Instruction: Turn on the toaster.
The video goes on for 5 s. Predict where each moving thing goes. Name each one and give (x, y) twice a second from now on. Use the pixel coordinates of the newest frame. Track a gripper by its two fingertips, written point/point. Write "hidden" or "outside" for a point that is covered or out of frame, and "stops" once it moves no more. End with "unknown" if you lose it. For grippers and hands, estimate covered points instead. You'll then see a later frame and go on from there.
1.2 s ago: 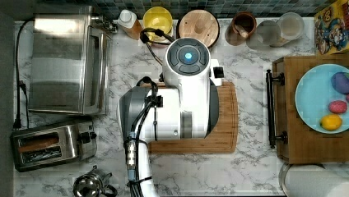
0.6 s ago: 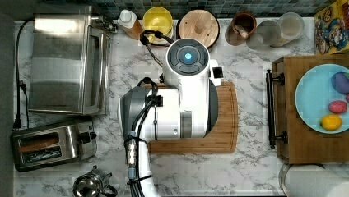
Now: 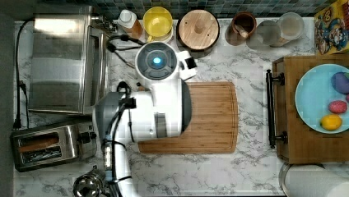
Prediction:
gripper: (160, 87)/(155, 85) (129, 100)/(123, 99) (109, 110)/(104, 110) (100, 121)/(95, 122) (86, 136)/(80, 136) (88, 142)/(83, 143) (85, 141)/(80, 143) (86, 141)/(81, 142) (87, 134)/(83, 135) (92, 134)/(87, 135) (92, 134)/(87, 135)

